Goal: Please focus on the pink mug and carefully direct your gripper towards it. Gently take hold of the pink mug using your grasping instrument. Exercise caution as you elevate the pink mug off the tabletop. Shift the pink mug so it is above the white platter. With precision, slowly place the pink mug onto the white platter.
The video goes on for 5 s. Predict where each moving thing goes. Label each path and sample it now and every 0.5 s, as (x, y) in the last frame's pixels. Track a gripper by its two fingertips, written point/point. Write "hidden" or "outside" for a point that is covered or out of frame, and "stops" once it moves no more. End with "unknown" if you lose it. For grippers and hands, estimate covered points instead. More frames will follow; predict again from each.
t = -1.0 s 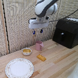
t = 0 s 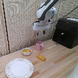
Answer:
pink mug: (39, 46) (39, 46) (39, 46) (39, 46) (40, 45) (40, 45) (39, 39) (38, 33) (37, 26) (32, 28) (27, 35)
gripper: (44, 34)/(38, 35) (46, 36)/(41, 38) (46, 40)/(40, 41) (46, 44)/(40, 45) (44, 45)/(42, 45) (43, 44)/(42, 45) (43, 39)/(42, 39) (43, 31)/(43, 31) (41, 26)/(41, 26) (36, 27)/(36, 27) (31, 33)/(30, 33)

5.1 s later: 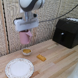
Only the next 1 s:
pink mug: (25, 37) (19, 50) (19, 60)
gripper: (30, 35)/(29, 35) (24, 47)/(23, 47) (23, 57)/(23, 57)

